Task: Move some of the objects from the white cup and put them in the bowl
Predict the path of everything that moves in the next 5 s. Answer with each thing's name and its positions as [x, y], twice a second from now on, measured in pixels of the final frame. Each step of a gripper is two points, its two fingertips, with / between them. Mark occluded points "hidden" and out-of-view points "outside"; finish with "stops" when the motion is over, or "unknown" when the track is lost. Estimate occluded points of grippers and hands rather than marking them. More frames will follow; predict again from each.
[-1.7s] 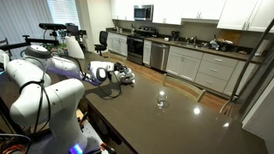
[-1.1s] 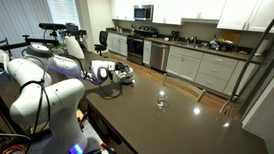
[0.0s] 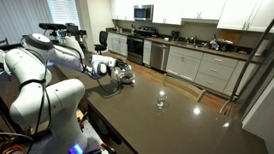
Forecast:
white cup: [127, 68] [128, 68] [129, 68] [129, 68] [130, 69] [133, 68] [136, 70] [139, 71] [140, 73] stops
gripper: [128, 65]/[127, 64] [129, 65]/[129, 64] [130, 64]/[129, 63] [130, 64]/[130, 63] [131, 66]/[131, 65] [135, 65]/[135, 64] [138, 67]/[138, 65] [141, 69]/[142, 68] [141, 70]/[142, 68] [140, 71]/[141, 69] [142, 74]/[143, 72]

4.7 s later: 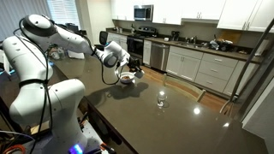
white cup: [139, 74] [141, 75] [142, 78] [141, 81] [140, 83] [139, 84] [139, 84] [140, 85] [142, 85] [144, 86] [146, 85]
gripper: [141, 72]/[141, 70] [142, 74]/[143, 73] [144, 77]/[145, 76] [141, 82]/[143, 82] [140, 83]/[142, 82] [139, 86]/[140, 86] [137, 86]/[139, 86] [138, 86]/[140, 86] [141, 86]/[142, 87] [141, 90]/[143, 90] [143, 89]/[145, 89]

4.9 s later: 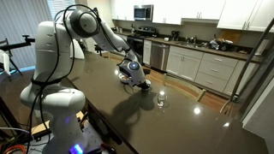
gripper: [143, 89]/[145, 89] [143, 90]/[148, 91] [141, 94]/[150, 93] [141, 95]/[151, 95] [143, 97]/[153, 96] [146, 96]/[156, 94] [146, 95]/[156, 92] [147, 88]/[156, 82] [149, 83]/[156, 74] [149, 80]/[156, 72] [150, 78]/[154, 68]

